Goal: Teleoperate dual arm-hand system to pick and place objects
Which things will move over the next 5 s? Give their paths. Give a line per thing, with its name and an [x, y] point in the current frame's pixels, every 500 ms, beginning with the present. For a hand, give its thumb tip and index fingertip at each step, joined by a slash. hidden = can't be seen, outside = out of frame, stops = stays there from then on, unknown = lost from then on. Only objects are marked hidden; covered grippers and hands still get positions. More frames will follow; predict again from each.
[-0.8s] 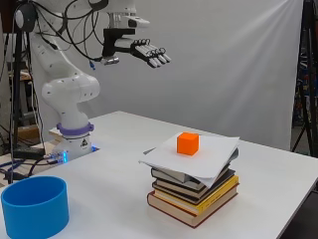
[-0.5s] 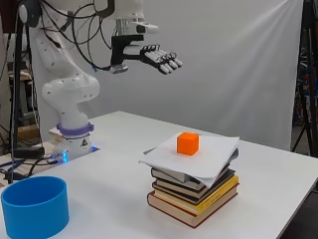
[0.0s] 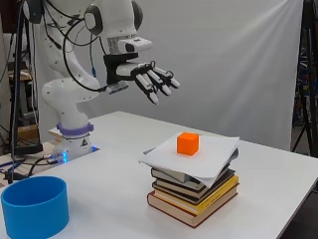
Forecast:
orange cube: [188, 143] [188, 143] [188, 143] [187, 141] [185, 137] [184, 119] [145, 89] [91, 99] [68, 135] [48, 152] [37, 168]
five-fingered robot hand: [170, 81]/[178, 86] [188, 79]/[181, 84] [202, 87]/[196, 94] [203, 101]/[200, 107] [196, 119]/[196, 123] [192, 109]/[193, 113] [156, 80]/[155, 82] [105, 91]/[99, 94] [84, 124]/[74, 132] [64, 141]/[50, 152] [54, 157]/[38, 170]

